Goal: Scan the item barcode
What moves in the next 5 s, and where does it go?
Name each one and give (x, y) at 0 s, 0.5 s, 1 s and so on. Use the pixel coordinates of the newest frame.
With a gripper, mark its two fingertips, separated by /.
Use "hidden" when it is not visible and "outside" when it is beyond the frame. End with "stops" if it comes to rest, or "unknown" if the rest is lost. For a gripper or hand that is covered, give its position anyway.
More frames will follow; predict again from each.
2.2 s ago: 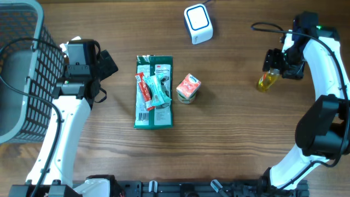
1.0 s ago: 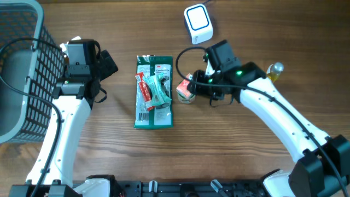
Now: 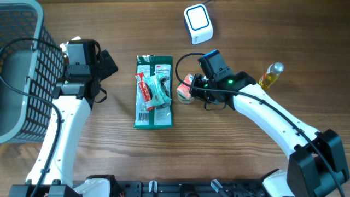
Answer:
small red carton: (189, 86) (188, 86) (187, 81) (191, 82) (190, 75) (211, 34) hidden hidden hidden hidden (226, 49)
robot's right gripper: (191, 90)/(196, 92) (195, 88)/(196, 88) (199, 85)/(199, 85) (199, 85)/(199, 85) (199, 85)/(199, 85) (231, 36)/(232, 37) (204, 21)/(204, 21) (205, 8)/(205, 8) (206, 18)/(206, 18) (207, 18)/(207, 18) (242, 69)/(243, 69)

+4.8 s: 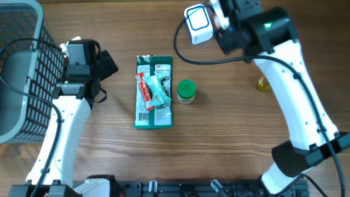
small red carton: (218, 20) (237, 94) (240, 96) (242, 97) (242, 97) hidden hidden hidden hidden hidden hidden
robot's right gripper: (233, 36)/(233, 35) (241, 90)/(243, 89) (193, 66)/(209, 69) (179, 73)/(197, 90) (176, 83)/(193, 103) (181, 79)/(196, 100) (182, 83)/(195, 100) (181, 84)/(199, 97) (177, 88)/(192, 100) (184, 92)/(202, 88) (183, 86)/(200, 89)

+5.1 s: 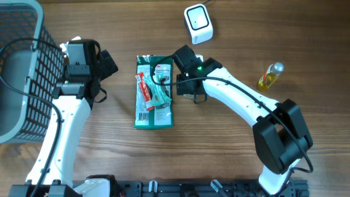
robot's right gripper: (183, 87)/(200, 86) (178, 85)/(203, 85) (175, 82)/(200, 84) (184, 80)/(209, 83) (179, 78)/(204, 82) (180, 80)/(205, 83) (181, 78)/(206, 81) (181, 78)/(207, 82) (181, 78)/(207, 82) (183, 83)/(207, 87) (183, 85)/(208, 85)

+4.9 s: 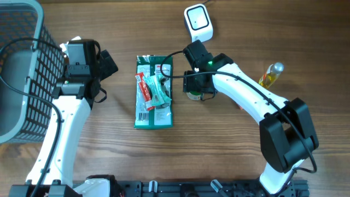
jar with green lid: (195, 88) (195, 88) (195, 88) (195, 88) (195, 88) (197, 88) (201, 75) (206, 32) (196, 10) (194, 11) (194, 12)
robot's right gripper: (188, 86)/(205, 87) (184, 83)/(206, 84) (185, 85)/(206, 85) (181, 81)/(206, 81) (182, 83)/(207, 83) (187, 90)/(206, 90) (189, 83)/(207, 83) (194, 29)/(211, 32) (190, 4)/(207, 2) (190, 11)/(206, 9) (190, 9)/(207, 8)

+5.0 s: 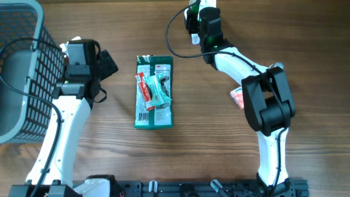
small red carton: (242, 97) (242, 97) (242, 97) (242, 97) (247, 102) hidden (250, 105) hidden hidden hidden (250, 105)
jar with green lid: (194, 12) hidden (221, 82) (221, 82) hidden (247, 83) stops
robot's right gripper: (190, 9)/(207, 8) (211, 72)/(229, 70) (209, 83)/(233, 80) (188, 68)/(203, 67) (218, 85)/(235, 85) (148, 76)/(148, 76) (152, 99)/(152, 99) (154, 84)/(154, 84) (166, 81)/(167, 81) (170, 91)/(170, 91) (159, 92)/(160, 92)

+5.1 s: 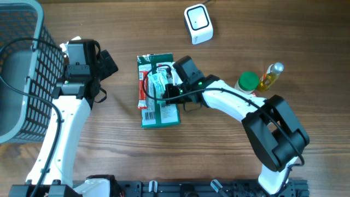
robot's right gripper: (163, 97)/(163, 97) (164, 100)/(164, 100) (160, 99)/(160, 99) (156, 54)/(174, 49) (157, 75)/(168, 72) (163, 77)/(163, 77) (163, 84)/(164, 84) (153, 96)/(154, 96) (149, 102)/(149, 102) (140, 93)/(162, 106) (156, 68)/(173, 59)

